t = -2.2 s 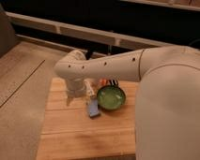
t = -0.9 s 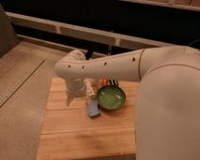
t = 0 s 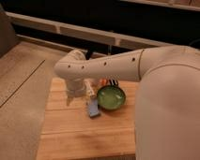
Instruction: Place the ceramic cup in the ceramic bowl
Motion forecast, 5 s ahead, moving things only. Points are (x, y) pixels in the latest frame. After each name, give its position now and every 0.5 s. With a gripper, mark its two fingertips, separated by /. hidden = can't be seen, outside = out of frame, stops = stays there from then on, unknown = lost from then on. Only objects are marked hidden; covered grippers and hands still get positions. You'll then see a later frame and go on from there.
robot's right gripper: (69, 105)/(89, 102) (82, 85)/(100, 79) (91, 71)/(109, 63) (95, 71)/(113, 65) (97, 69)/(112, 62) (91, 69)/(104, 62) (91, 69)/(104, 62) (95, 70)/(108, 64) (95, 72)/(107, 66) (92, 73)/(102, 68) (96, 71)/(99, 70)

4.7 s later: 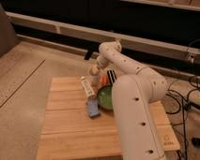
translucent white cup: (95, 77) (93, 72) (92, 66) (93, 63) (95, 70) (98, 78) (98, 79) (101, 80) (105, 85) (108, 90) (107, 91)
robot's right gripper: (93, 73)/(100, 69) (98, 70)/(99, 69) (95, 62)/(96, 62) (97, 58)/(98, 57) (100, 67)/(101, 67) (102, 75)/(104, 75) (103, 76)/(104, 76) (105, 77)/(106, 77) (110, 83)/(111, 84) (113, 88)/(116, 89) (106, 87)/(119, 90)

